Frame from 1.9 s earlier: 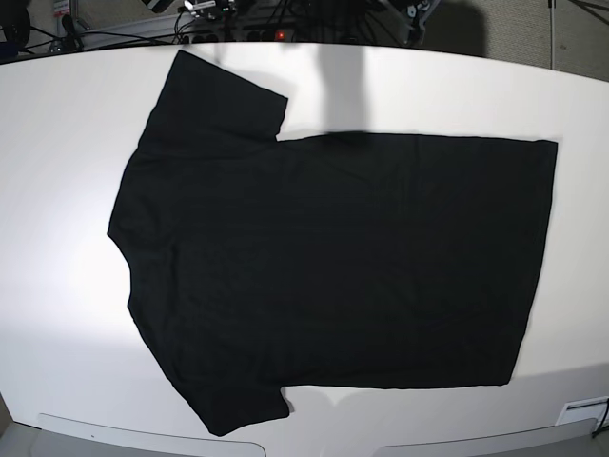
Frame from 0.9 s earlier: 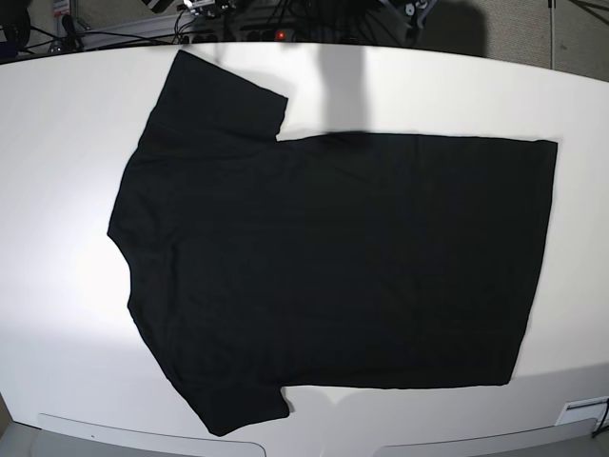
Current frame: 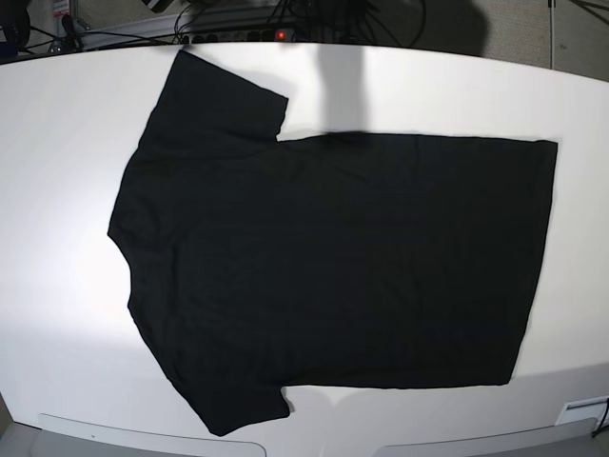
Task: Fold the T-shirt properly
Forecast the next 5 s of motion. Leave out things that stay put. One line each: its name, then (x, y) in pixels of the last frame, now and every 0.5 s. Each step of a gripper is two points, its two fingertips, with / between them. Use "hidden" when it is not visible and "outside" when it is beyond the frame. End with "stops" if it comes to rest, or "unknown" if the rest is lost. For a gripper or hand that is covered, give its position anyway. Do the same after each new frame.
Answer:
robot's left gripper: outside (502, 25)/(486, 11) (548, 130)/(532, 105) (527, 134)/(520, 110) (532, 153)/(525, 131) (527, 143)/(524, 136) (521, 139)/(520, 138) (502, 140)/(501, 139) (503, 140)/(502, 139) (503, 140)/(503, 139) (502, 125)/(502, 124)
robot's right gripper: outside outside/(130, 3) (104, 59)/(90, 72) (102, 90)/(87, 104) (103, 91)/(88, 105) (103, 92)/(88, 105) (127, 89)/(110, 111) (150, 90)/(142, 112) (178, 88)/(175, 109) (192, 108)/(189, 124) (189, 107)/(189, 108)

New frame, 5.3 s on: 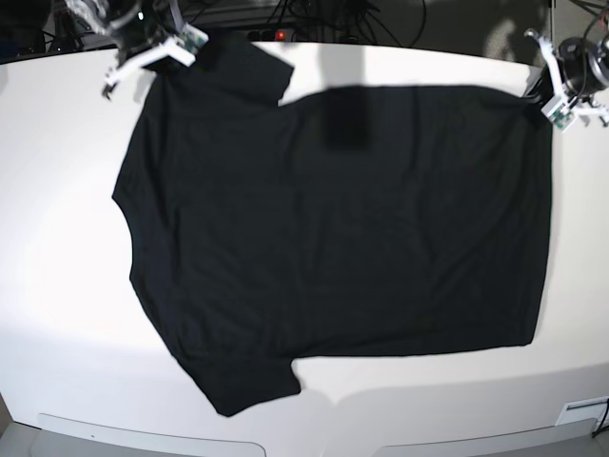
black T-shirt with colorful print: (325, 218) (323, 210) (327, 231) (333, 256) (332, 259) (333, 259) (333, 259) (333, 259) (327, 216) (317, 186) (315, 181)
robot's left gripper: (522, 92)/(521, 91) (540, 121)/(539, 120) (538, 189)/(538, 188) (519, 202)/(518, 201) (517, 223)/(516, 223) (566, 250)/(547, 241) (517, 233)/(517, 233) (501, 217)/(501, 217) (487, 147)/(486, 147) (478, 118)/(477, 118) (532, 189)/(532, 188)
robot's right gripper: (180, 71)/(179, 72) (159, 96)/(158, 97) (182, 187)/(181, 188) (189, 208)/(188, 209) (181, 216)/(173, 223) (195, 236)/(172, 253) (203, 211)/(203, 211) (193, 195)/(193, 195) (180, 139)/(180, 139) (161, 104)/(160, 104) (143, 162)/(143, 162)

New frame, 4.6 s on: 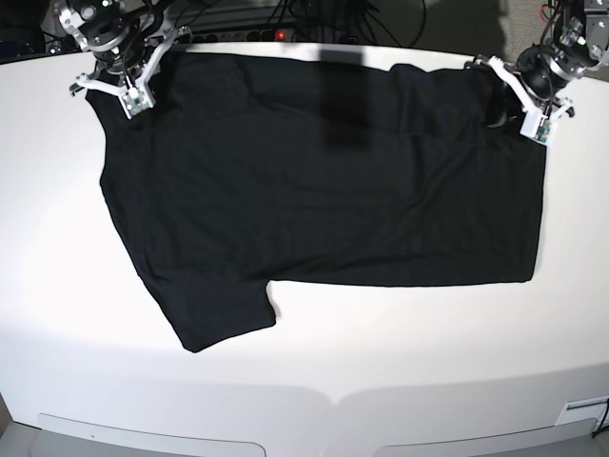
robot's left gripper: (479, 121)/(479, 120) (537, 212)/(529, 209) (540, 271)/(529, 272) (518, 267)/(508, 268) (499, 263)/(498, 264) (497, 266)/(496, 266) (496, 264)/(495, 264) (497, 269)/(496, 269) (497, 272)/(497, 272) (502, 287)/(501, 287) (520, 264)/(519, 264)
robot's right gripper: (161, 105)/(161, 105) (148, 176)/(147, 176) (157, 188)/(136, 200) (156, 192)/(135, 204) (146, 263)/(126, 268) (163, 324)/(144, 328) (174, 305)/(155, 309) (161, 313)/(160, 313) (172, 343)/(171, 344) (177, 302)/(176, 302) (144, 245)/(143, 245)

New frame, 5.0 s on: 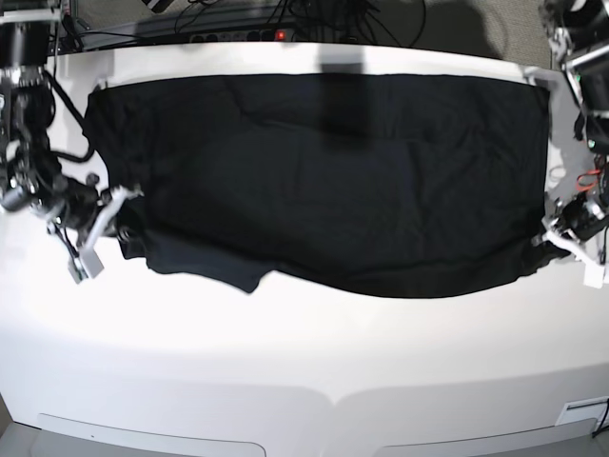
black T-shirt with colorful print: (318, 179) (314, 152) (312, 144) (313, 140) (314, 139) (328, 138) (337, 137) (338, 139) (345, 144) (387, 149) (366, 146)
robot's left gripper: (520, 264)/(519, 264) (542, 219)/(541, 219) (539, 176)/(539, 176) (547, 165)/(529, 162) (535, 154)/(519, 152) (549, 152)/(548, 152) (570, 154)/(569, 154) (436, 180)/(435, 179) (451, 187)/(448, 187) (599, 195)/(595, 194) (536, 193)/(534, 193)
robot's right gripper: (144, 245)/(143, 245) (116, 195)/(115, 195) (114, 163)/(113, 164) (121, 148)/(109, 153) (120, 156)/(108, 161) (149, 171)/(138, 175) (229, 149)/(217, 157) stops

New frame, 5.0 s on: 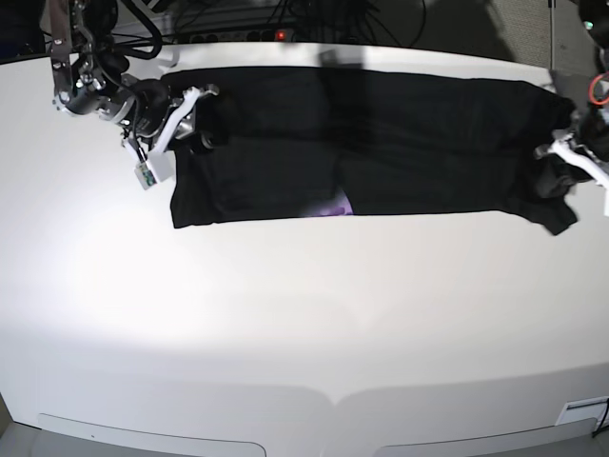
black T-shirt with colorful print: (366, 146) (343, 145) (331, 145) (329, 145) (329, 145) (329, 145) (329, 145) (319, 145) (303, 145) (371, 153) (402, 157)
robot's left gripper: (536, 193)/(534, 193) (415, 179)/(412, 178) (380, 180)/(376, 178) (380, 202)/(355, 187) (463, 154)/(439, 141) (485, 135)/(462, 127) (485, 136)/(462, 128) (485, 135)/(462, 127) (466, 131)/(445, 122) (455, 129)/(434, 120) (455, 130)/(434, 121)
robot's right gripper: (230, 152)/(219, 160) (229, 161)/(218, 170) (229, 161)/(218, 169) (229, 161)/(218, 169) (228, 157)/(216, 166) (211, 154)/(200, 162) (173, 150)/(156, 155) (228, 148)/(213, 153) (194, 170)/(191, 171) (337, 184)/(334, 187) (448, 179)/(444, 182)

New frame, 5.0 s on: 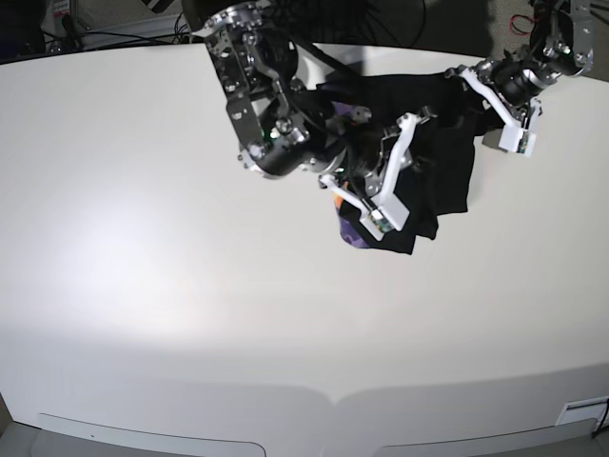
black T-shirt with colorful print: (402, 157) (421, 154) (436, 149) (447, 146) stops
robot's left gripper: (455, 130)/(434, 121) (457, 131)/(435, 121) (527, 159)/(505, 148) (563, 182)/(544, 175) (442, 160)/(423, 143) (447, 192)/(425, 177) (432, 172)/(419, 161) (435, 162)/(435, 162) (440, 191)/(420, 172) (413, 174)/(398, 157) (424, 161)/(423, 159)
robot's right gripper: (448, 179)/(444, 182) (524, 146)/(501, 174) (544, 139)/(526, 181) (491, 232)/(463, 268) (317, 288)/(300, 297) (311, 273)/(295, 282) (315, 273)/(299, 282) (315, 272)/(299, 282) (315, 270)/(299, 279) stops

